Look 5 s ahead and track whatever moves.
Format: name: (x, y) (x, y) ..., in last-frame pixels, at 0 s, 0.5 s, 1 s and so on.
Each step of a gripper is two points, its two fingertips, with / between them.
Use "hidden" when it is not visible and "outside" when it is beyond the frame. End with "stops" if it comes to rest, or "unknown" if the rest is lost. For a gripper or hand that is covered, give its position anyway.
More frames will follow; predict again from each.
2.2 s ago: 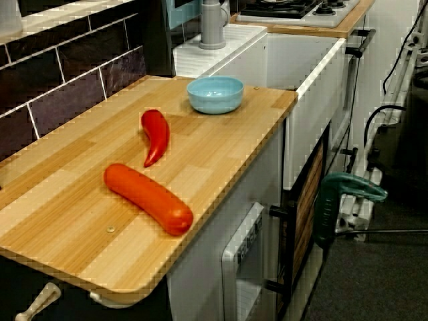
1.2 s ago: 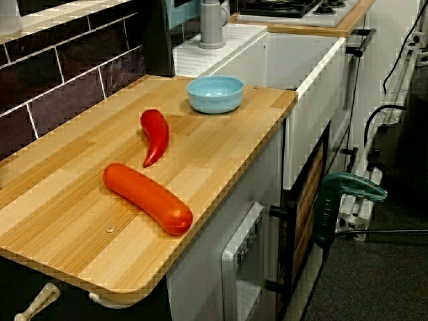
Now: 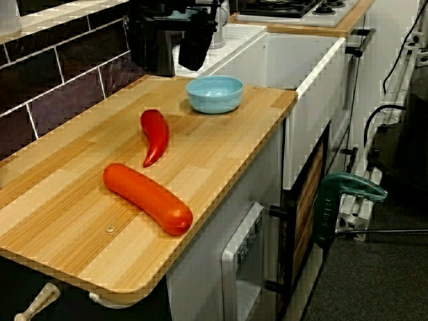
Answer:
red chili pepper: (156, 136) (156, 136) (156, 136) (156, 136) (156, 136) (156, 136) (158, 134) (161, 129) (164, 124) (180, 68) (199, 36)
black robot gripper: (147, 70)/(189, 68) (144, 85)/(185, 83) (141, 100)/(181, 98) (138, 113)/(177, 111) (135, 117)/(175, 114) (132, 122)/(173, 117) (133, 124)/(172, 119) (141, 122)/(174, 117) (150, 120)/(177, 116) (166, 63)/(194, 59) (186, 30)/(214, 28)

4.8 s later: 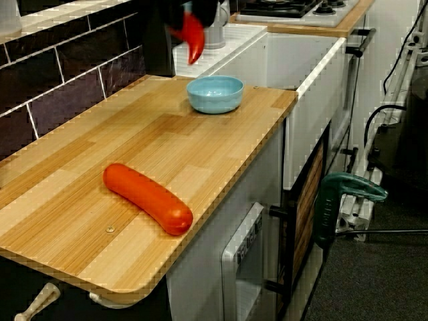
red chili pepper: (189, 35) (214, 39) (220, 50) (222, 64) (222, 71) (219, 71) (216, 70) (218, 76) (220, 82) (221, 87) (221, 87)
black robot gripper: (175, 28)/(204, 24) (202, 33)/(228, 34) (208, 44)/(234, 46) (210, 58)/(235, 60) (209, 65)/(235, 67) (206, 65)/(231, 66) (203, 64)/(228, 65) (204, 57)/(233, 57) (204, 49)/(238, 50) (206, 43)/(244, 44) (217, 41)/(255, 40)

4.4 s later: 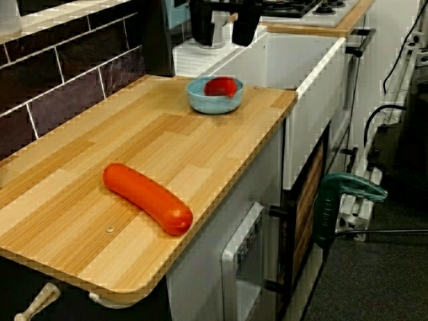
red chili pepper: (221, 87) (221, 87) (221, 87) (221, 88) (221, 87) (222, 87) (222, 87) (222, 88) (223, 95) (224, 102) (224, 102)
light blue bowl: (215, 94) (215, 94) (215, 94) (215, 94) (215, 94) (215, 94) (215, 94) (214, 96) (212, 102) (210, 109) (210, 110)
black robot gripper: (204, 43)/(241, 44) (215, 41)/(253, 41) (226, 39)/(264, 38) (233, 40)/(271, 38) (223, 55)/(260, 53) (213, 70)/(248, 69) (205, 78)/(240, 76) (196, 82)/(232, 80) (185, 83)/(224, 78) (173, 83)/(215, 76) (181, 78)/(223, 70)

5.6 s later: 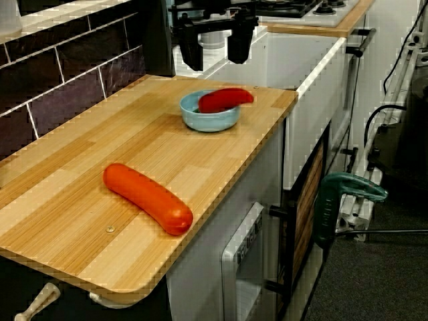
red chili pepper: (223, 100) (223, 100) (223, 101) (223, 103) (223, 102) (223, 102) (223, 102) (214, 105) (192, 113) (153, 129) (144, 135)
light blue bowl: (210, 110) (210, 110) (210, 110) (210, 110) (209, 111) (209, 111) (208, 111) (194, 116) (170, 126) (132, 144) (123, 149)
orange toy sausage: (149, 197) (149, 197) (149, 197) (149, 197) (149, 197) (149, 197) (149, 197) (149, 197) (147, 199) (142, 204) (145, 206)
black robot gripper: (197, 69)/(237, 62) (193, 74)/(228, 67) (182, 95)/(212, 86) (172, 115)/(196, 104) (171, 119)/(196, 108) (171, 122)/(195, 111) (171, 126)/(194, 114) (156, 133)/(181, 121) (131, 148)/(158, 134) (92, 175)/(121, 155) (83, 182)/(113, 160)

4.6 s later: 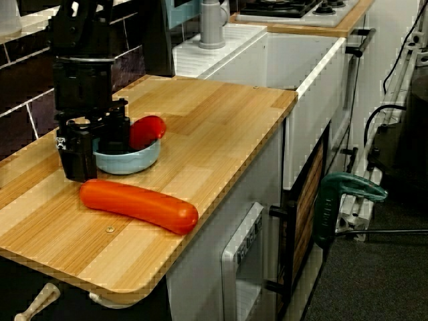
red chili pepper: (145, 132) (143, 136) (141, 139) (139, 144) stops
orange toy sausage: (140, 205) (146, 206) (151, 207) stops
black robot gripper: (84, 180)/(114, 159) (83, 183)/(113, 161) (82, 186)/(112, 162) (77, 162)/(109, 141) (92, 150)/(127, 131) (107, 139)/(145, 121) (115, 135)/(156, 117) (114, 141)/(157, 124) (113, 146)/(158, 131) (113, 152)/(157, 138) (119, 155)/(151, 144)

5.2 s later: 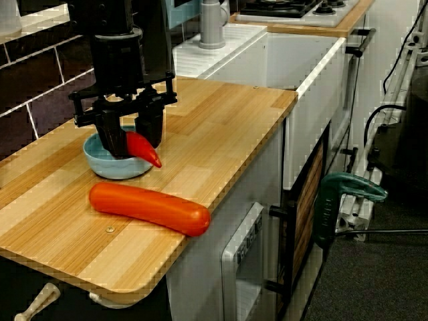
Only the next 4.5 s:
red chili pepper: (138, 147) (149, 127) (159, 107) (170, 87) (182, 86) (194, 89) (199, 108) (190, 113) (180, 117) (186, 110)
black robot gripper: (122, 156)/(148, 146) (134, 135)/(160, 126) (146, 114)/(172, 105) (159, 93)/(184, 85) (171, 91)/(195, 83) (183, 94)/(206, 86) (191, 108)/(212, 102) (181, 111)/(209, 102) (171, 114)/(206, 102) (162, 124)/(199, 109)

